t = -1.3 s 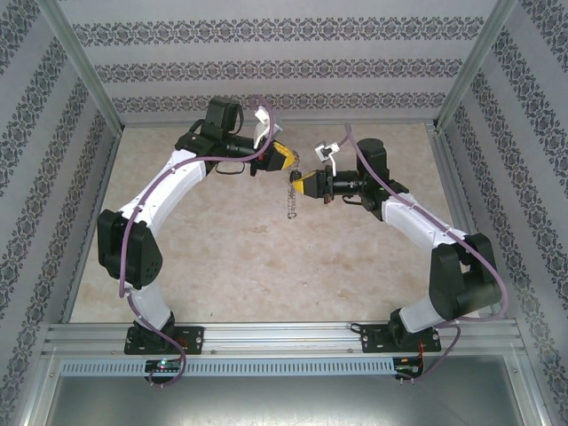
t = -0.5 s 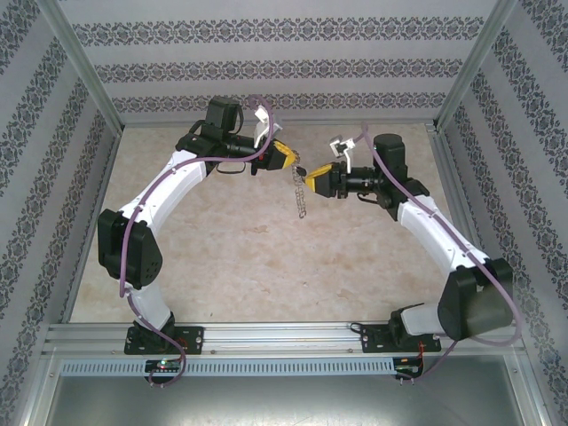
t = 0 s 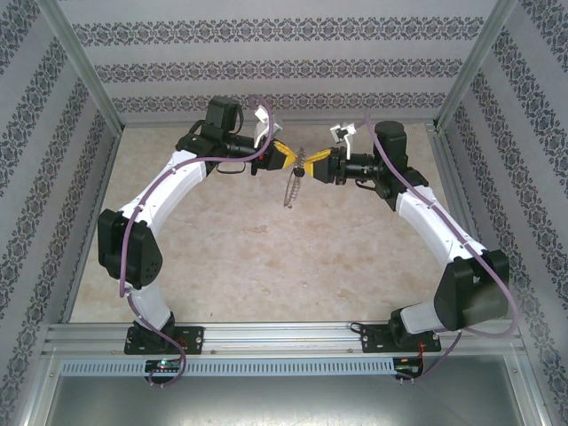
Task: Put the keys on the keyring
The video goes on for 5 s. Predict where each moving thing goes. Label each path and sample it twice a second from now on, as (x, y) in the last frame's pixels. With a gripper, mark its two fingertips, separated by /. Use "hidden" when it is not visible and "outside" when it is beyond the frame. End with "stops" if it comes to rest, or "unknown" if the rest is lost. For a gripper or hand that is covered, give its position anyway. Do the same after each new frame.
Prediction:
large metal keyring with small rings: (295, 179) (295, 180) (296, 180) (296, 180) (296, 176) (289, 183) (285, 186) (286, 179) stops
robot's left gripper: (294, 159)/(294, 159) (294, 158)/(294, 159) (294, 158)/(294, 159) (294, 158)/(294, 159) (283, 144)/(285, 150) (268, 142)/(271, 151) (269, 143)/(270, 151) (271, 146)/(272, 154) (279, 153)/(279, 159) (282, 155)/(281, 162) (284, 158)/(283, 161)
robot's right gripper: (305, 166)/(308, 162) (300, 160)/(302, 156) (297, 162)/(299, 159) (297, 161)/(297, 160) (299, 157)/(299, 157) (297, 156)/(297, 156) (292, 160)/(292, 159) (290, 159)/(290, 159) stops

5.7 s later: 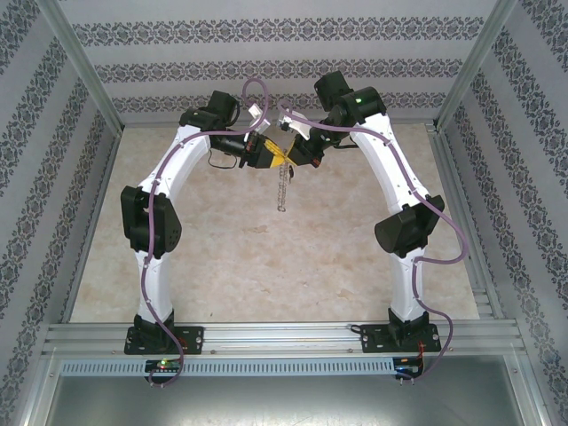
robot's left gripper: (284, 159)/(283, 162) (283, 161)/(283, 161) (284, 162)/(284, 164) (284, 163)/(284, 163) (292, 166)/(291, 166) (290, 164)/(290, 164) (290, 156)/(290, 156) (289, 155)/(289, 156) (289, 153)/(289, 153) stops
robot's right gripper: (288, 160)/(288, 160) (288, 161)/(288, 160) (287, 161)/(287, 161) (287, 163)/(288, 160) (298, 155)/(304, 145) (308, 153)/(314, 153) (308, 149)/(311, 152) (302, 151)/(306, 154) (301, 158)/(301, 158) (297, 161)/(297, 161) (295, 167)/(296, 167)

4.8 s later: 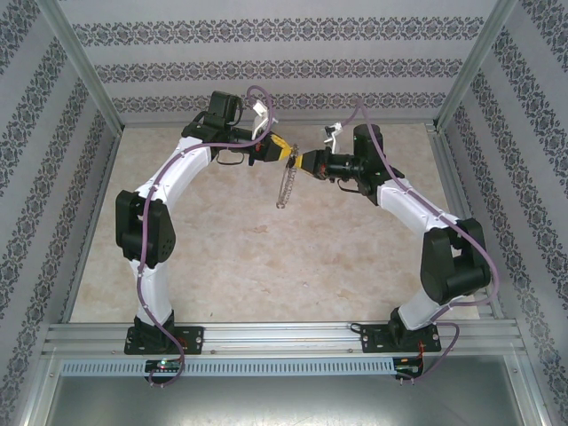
robot's right gripper: (294, 164)/(295, 164) (307, 158)/(311, 162) (301, 153)/(305, 157) (293, 159)/(296, 162) (298, 161)/(303, 167) (308, 153)/(311, 157) (307, 151)/(312, 153) (298, 163)/(304, 161) (297, 158)/(304, 155) (294, 155)/(300, 153) (297, 155)/(297, 155)

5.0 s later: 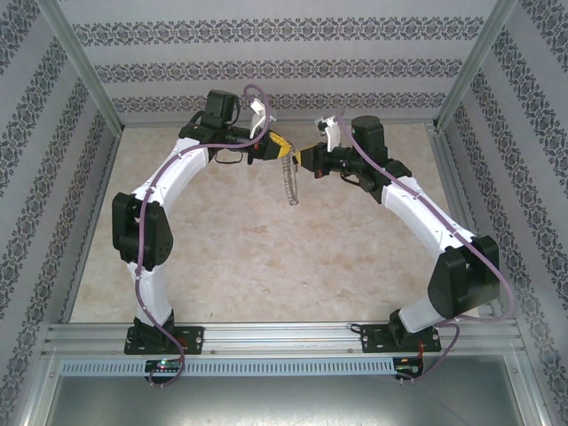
robot's right gripper: (297, 155)/(297, 155) (294, 158)/(300, 154) (295, 155)/(298, 154) (296, 156)/(296, 156) (291, 158)/(292, 158) (310, 141)/(317, 137) (301, 144)/(305, 142) (295, 149)/(298, 147) (294, 152)/(296, 150) (291, 150)/(292, 150) (291, 150)/(291, 149)

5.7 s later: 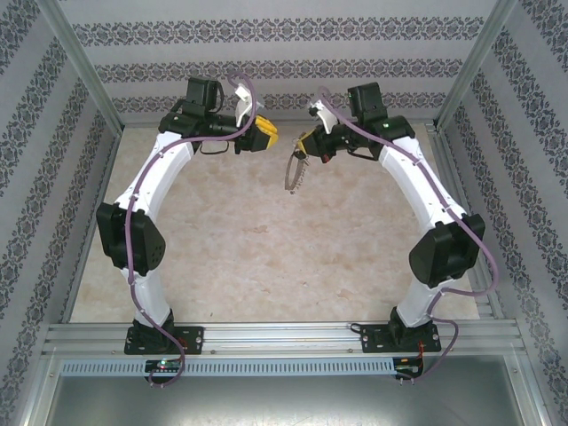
large metal keyring with small rings: (296, 164) (290, 178) (295, 177) (290, 179) (283, 181) (284, 180) (291, 179) (290, 178) stops
black-headed key: (300, 156) (293, 166) stops
robot's left gripper: (275, 132)/(277, 139) (273, 134)/(274, 141) (277, 144)/(277, 150) (287, 154)/(286, 160) (287, 154)/(287, 158) (287, 156)/(287, 156) stops
robot's right gripper: (299, 145)/(300, 145) (298, 153)/(298, 153) (292, 158)/(292, 158) (291, 158)/(291, 158) (291, 157)/(291, 157) (291, 156)/(292, 156) (296, 155)/(300, 146) (300, 161)/(308, 153) (293, 159)/(298, 153) (292, 159)/(296, 156) (292, 161)/(293, 161)

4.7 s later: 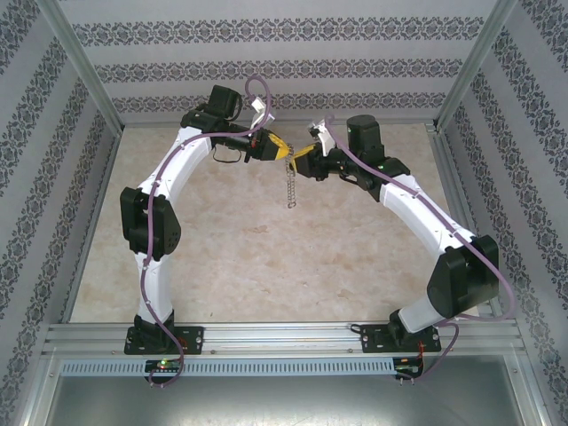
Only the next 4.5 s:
robot's right gripper: (291, 161)/(295, 157) (291, 162)/(291, 162) (284, 164)/(286, 163) (305, 157)/(312, 151) (296, 173)/(302, 168) (287, 170)/(292, 166) (283, 167)/(283, 167) (280, 170)/(283, 167) (304, 152)/(307, 149) (294, 149)/(296, 146)

